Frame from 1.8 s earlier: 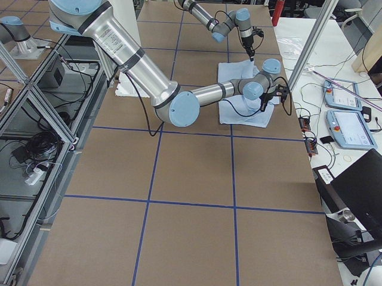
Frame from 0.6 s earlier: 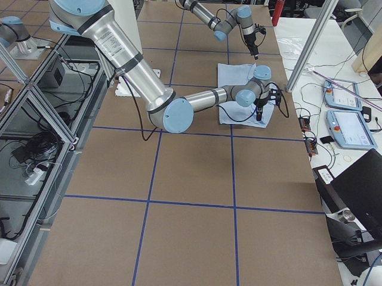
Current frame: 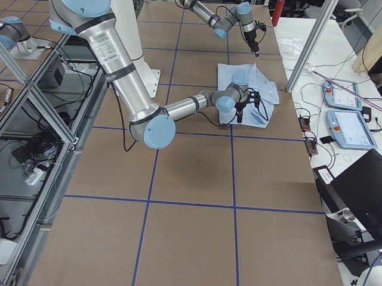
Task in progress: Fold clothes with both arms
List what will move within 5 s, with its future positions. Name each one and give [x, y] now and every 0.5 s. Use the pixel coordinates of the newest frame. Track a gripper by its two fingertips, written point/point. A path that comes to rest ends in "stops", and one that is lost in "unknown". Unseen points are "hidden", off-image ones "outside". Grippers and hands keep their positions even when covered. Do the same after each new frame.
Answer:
light blue shirt: [246, 95] [246, 95] [246, 95] [246, 95] [246, 95] [242, 98] [224, 105] [206, 110] [193, 110] [187, 111] [187, 111]
robot's left gripper: [253, 52]/[257, 56] [253, 52]/[257, 56] [253, 52]/[257, 56] [253, 52]/[257, 56] [252, 52]/[256, 56] [252, 51]/[256, 55] [251, 51]/[254, 54] [249, 50]/[253, 53] [246, 52]/[250, 55] [234, 54]/[238, 58] [213, 65]/[217, 70]
robot's right gripper: [237, 111]/[237, 123] [231, 113]/[231, 125] [227, 115]/[227, 126] [226, 118]/[226, 125] [224, 122]/[224, 122] [213, 120]/[213, 120] [185, 114]/[185, 114] [153, 104]/[153, 104] [145, 96]/[146, 100] [166, 80]/[171, 94] [183, 78]/[188, 93]

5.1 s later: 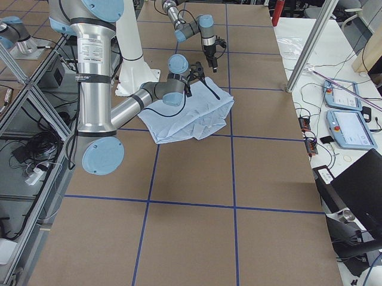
light blue shirt: [187, 111] [187, 111] [187, 111] [189, 110] [191, 109] [196, 107] [209, 101] [216, 98] [219, 96] stops
robot's left gripper: [211, 67]/[215, 72] [207, 75]/[211, 81] [208, 77]/[210, 81] [207, 78]/[210, 82] [209, 80]/[209, 80] [220, 73]/[220, 73] [238, 73]/[238, 73] [253, 73]/[253, 73] [258, 74]/[258, 74] [258, 73]/[259, 74] [258, 62]/[260, 67]
robot's right gripper: [184, 78]/[189, 93] [187, 79]/[192, 94] [188, 80]/[193, 95] [189, 81]/[193, 96] [190, 82]/[194, 96] [191, 82]/[196, 97] [193, 82]/[197, 96] [193, 82]/[197, 97] [193, 83]/[198, 98] [194, 84]/[198, 99] [199, 85]/[203, 99]

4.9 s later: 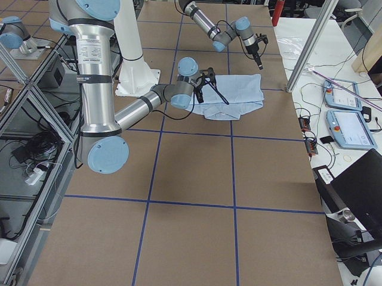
robot's left gripper: [259, 64]/[261, 68] [248, 54]/[249, 59] [235, 41]/[235, 46] [231, 37]/[230, 42] [231, 38]/[230, 42] [231, 38]/[230, 42] [231, 38]/[230, 42] [231, 38]/[230, 42] [231, 38]/[230, 42] [230, 39]/[230, 43] [218, 48]/[219, 52]
robot's right gripper: [199, 85]/[202, 99] [201, 82]/[204, 95] [193, 82]/[196, 93] [187, 90]/[190, 98] [185, 95]/[188, 102] [184, 97]/[188, 104] [185, 99]/[189, 106] [190, 104]/[194, 111] [191, 116]/[196, 123] [199, 103]/[204, 110] [200, 93]/[204, 102]

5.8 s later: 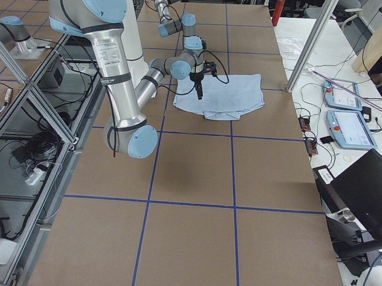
robot's left gripper: [190, 68]/[193, 72] [183, 71]/[185, 76] [182, 73]/[184, 78] [181, 75]/[182, 79] [180, 75]/[182, 79] stops
robot's right gripper: [197, 88]/[200, 99] [197, 87]/[199, 98] [197, 87]/[199, 98] [197, 87]/[199, 98] [198, 87]/[199, 98] [198, 86]/[200, 98] [198, 86]/[200, 98] [198, 87]/[200, 98] [198, 86]/[200, 98] [197, 84]/[198, 96] [190, 82]/[187, 93]

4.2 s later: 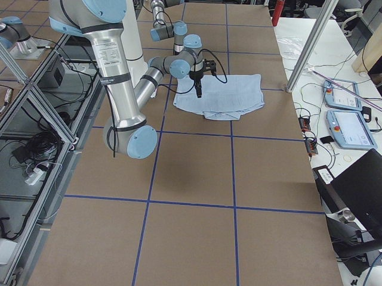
robot's right gripper: [197, 86]/[199, 97] [195, 83]/[194, 94] [187, 83]/[182, 93] [185, 87]/[177, 96] [183, 95]/[174, 102] [182, 97]/[173, 104] [182, 97]/[173, 105] stops

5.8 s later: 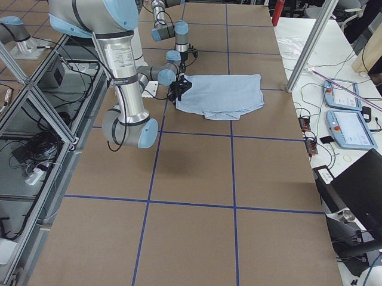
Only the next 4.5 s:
light blue shirt: [220, 96] [220, 95] [219, 95] [219, 95] [218, 94] [209, 91] [199, 88] [194, 88] [195, 89] [197, 90]
robot's left gripper: [182, 78]/[182, 78] [182, 78]/[182, 78] [182, 78]/[183, 78] [182, 78]/[182, 78] [181, 74]/[181, 74] [177, 66]/[177, 66] [167, 57]/[167, 57] [162, 49]/[162, 49] [169, 54]/[169, 54] [189, 54]/[189, 54]
robot's right gripper: [179, 101]/[174, 105] [179, 101]/[176, 104] [179, 101]/[177, 102] [178, 98]/[178, 98] [178, 94]/[178, 94] [174, 85]/[174, 85] [163, 75]/[163, 75] [158, 67]/[157, 67] [170, 72]/[170, 72] [187, 76]/[187, 77]

